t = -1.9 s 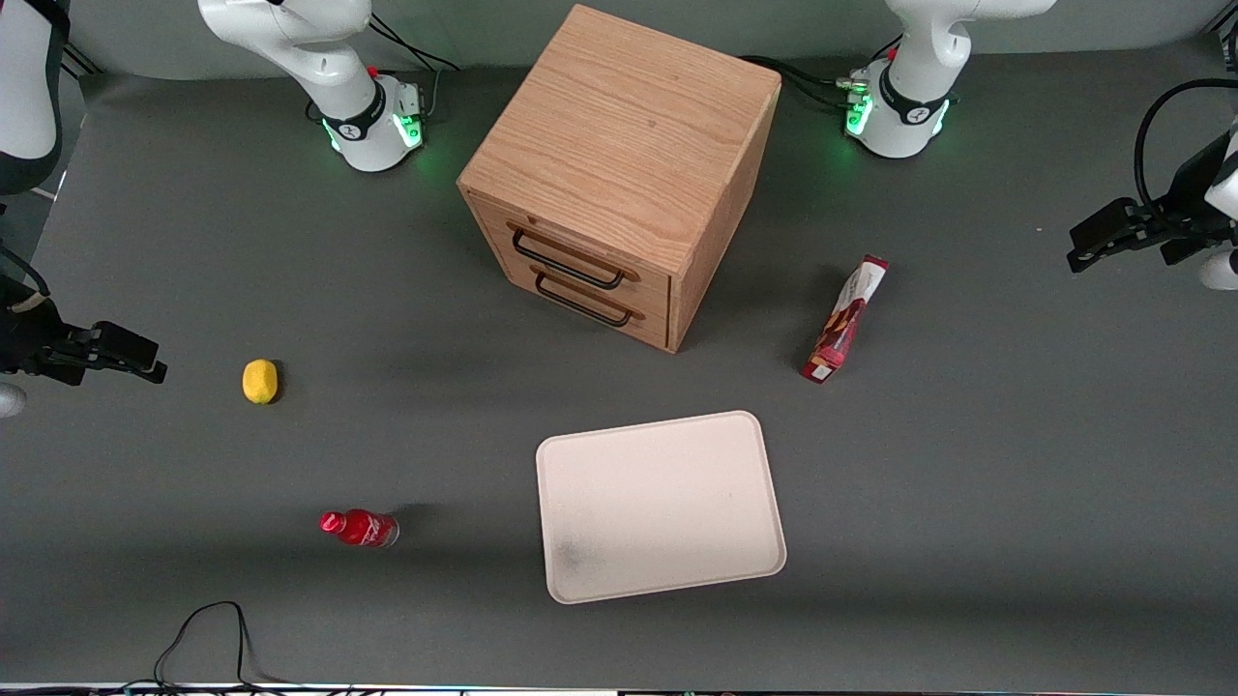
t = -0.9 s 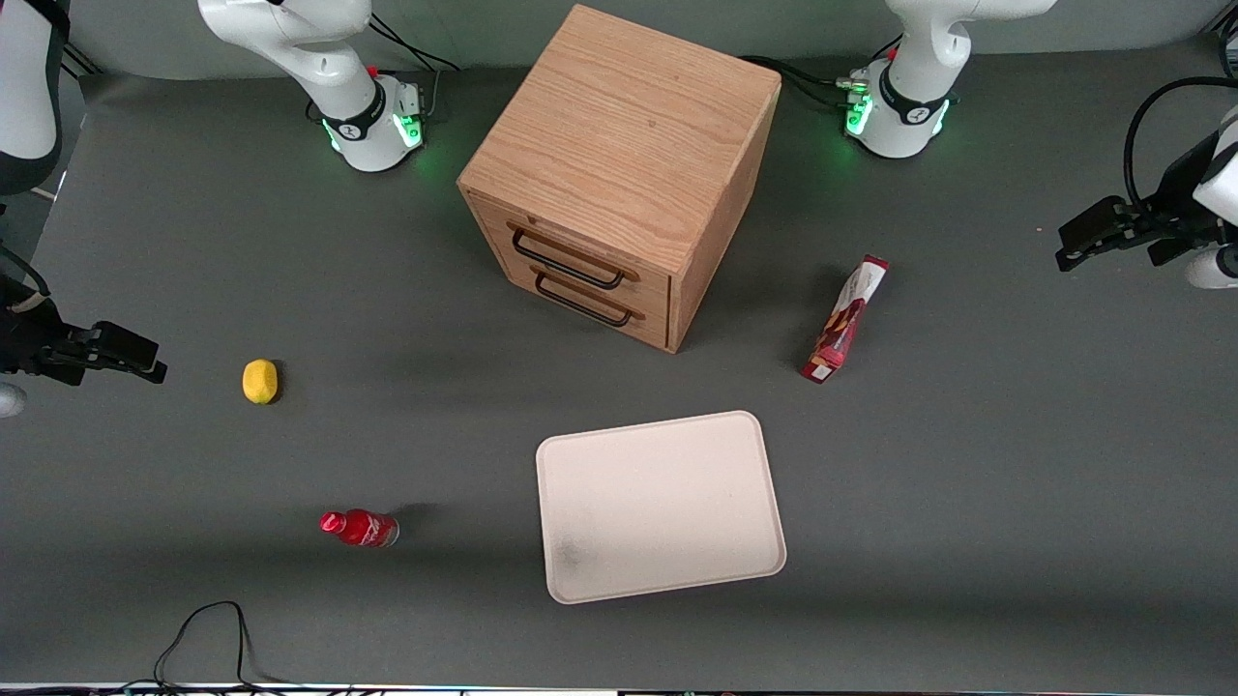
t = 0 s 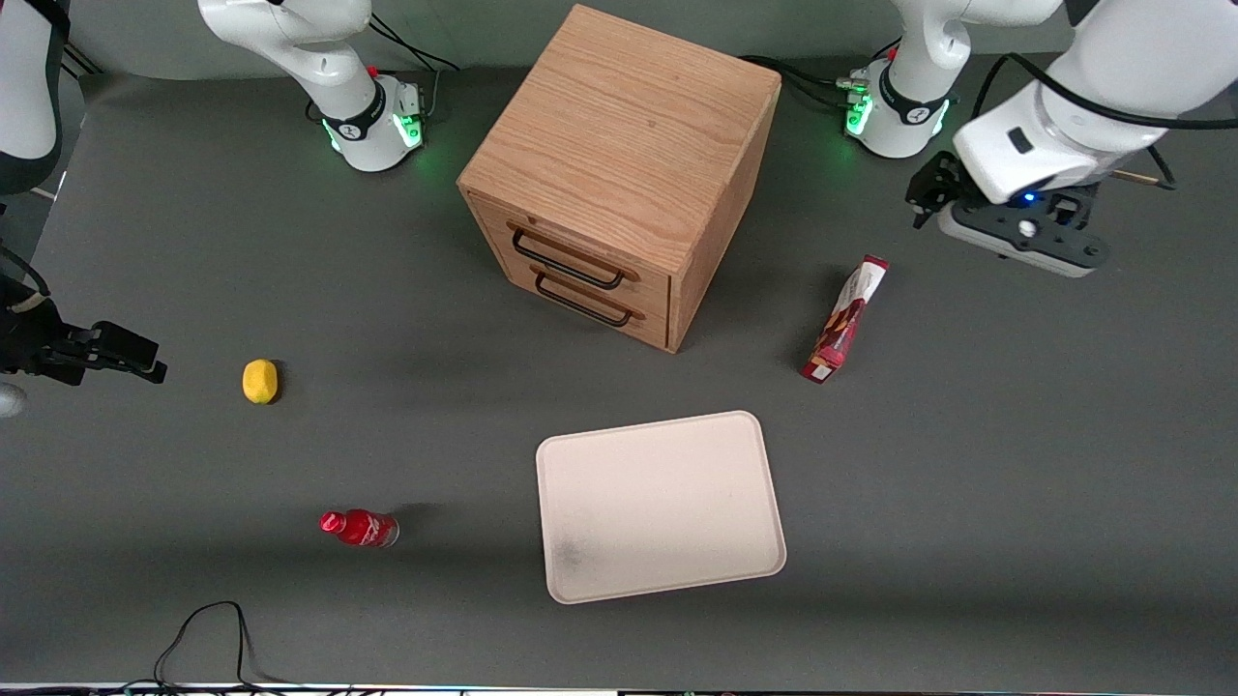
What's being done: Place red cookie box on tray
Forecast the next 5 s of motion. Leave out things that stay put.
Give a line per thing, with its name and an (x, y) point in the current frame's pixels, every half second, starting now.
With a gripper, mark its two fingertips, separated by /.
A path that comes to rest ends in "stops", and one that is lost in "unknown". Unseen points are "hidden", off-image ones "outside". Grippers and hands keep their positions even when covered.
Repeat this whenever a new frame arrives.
red cookie box: (845, 319) (845, 319) (845, 319) (845, 319) (845, 319) (845, 319) (845, 319) (845, 319) (845, 319) (853, 314) (879, 302)
gripper: (923, 225)/(1003, 251) (907, 197)/(982, 233) (914, 176)/(983, 219) (890, 215)/(952, 257) (861, 265)/(913, 302) (842, 292)/(888, 326) (831, 304)/(875, 336) (830, 307)/(868, 335) (844, 321)/(850, 326) (852, 317)/(855, 319) (892, 299)/(895, 301)

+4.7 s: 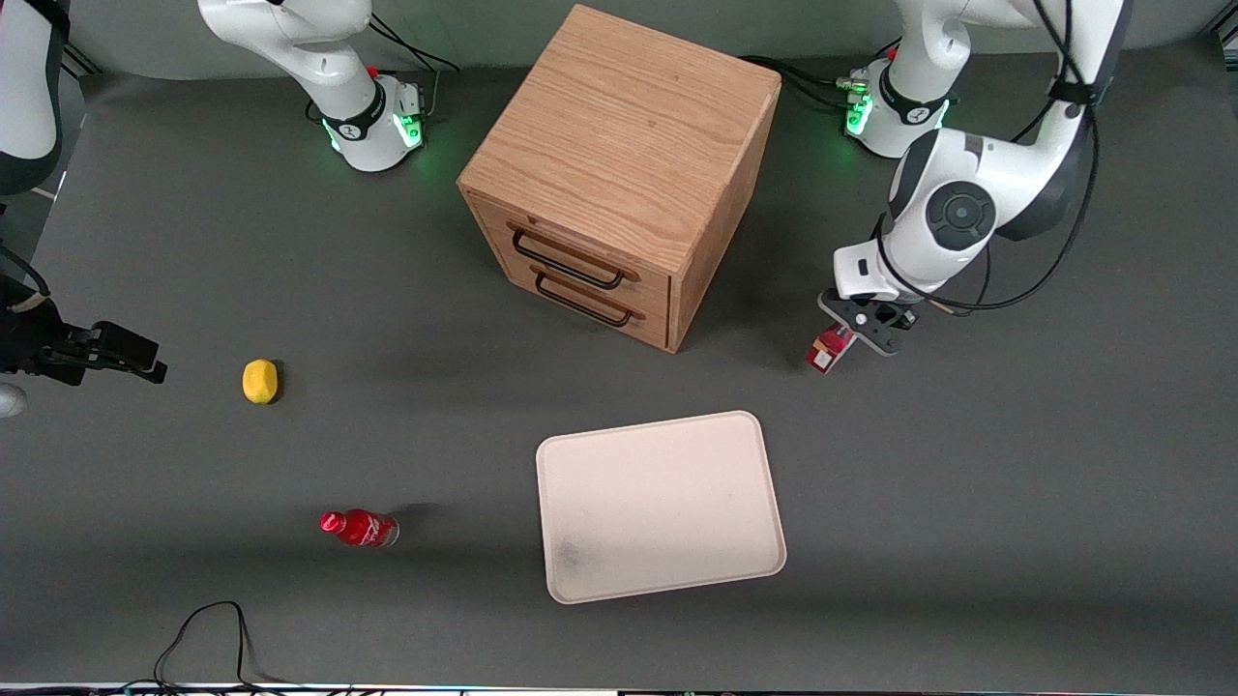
red cookie box: (857, 311) (892, 297) (926, 283) (941, 298) (910, 358) (851, 400) (807, 416) (784, 428) (756, 452) (748, 465) (747, 468)
gripper: (861, 312)/(863, 314) (910, 290)/(913, 292) (933, 276)/(937, 278) (941, 299)/(945, 300) (912, 369)/(916, 369) (849, 413)/(853, 412) (800, 417)/(804, 417) (782, 432)/(785, 432) (754, 457)/(757, 457) (747, 472)/(749, 472) (744, 474)/(751, 473)

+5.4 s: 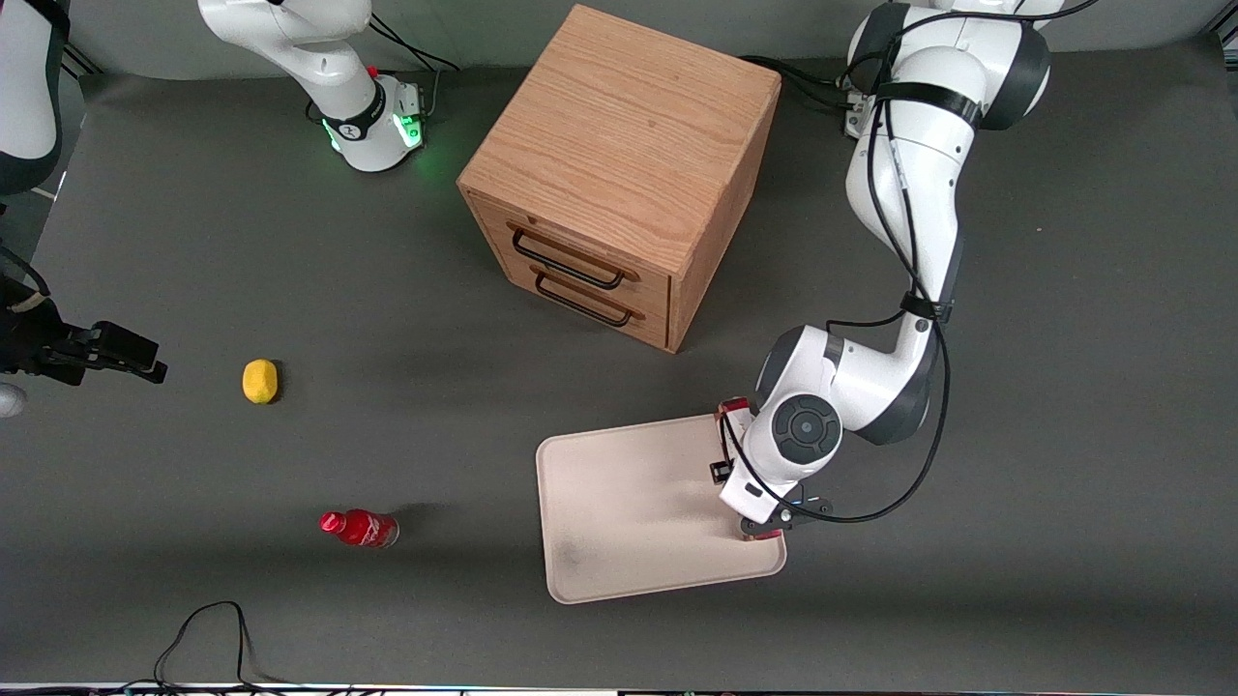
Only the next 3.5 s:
gripper: (729, 476)/(768, 467) (726, 480)/(782, 467) (766, 433)/(835, 417) (803, 385)/(880, 368) (943, 362)/(1023, 350) (1064, 287)/(1149, 274) (1082, 261)/(1170, 252) (1078, 265)/(1165, 257)

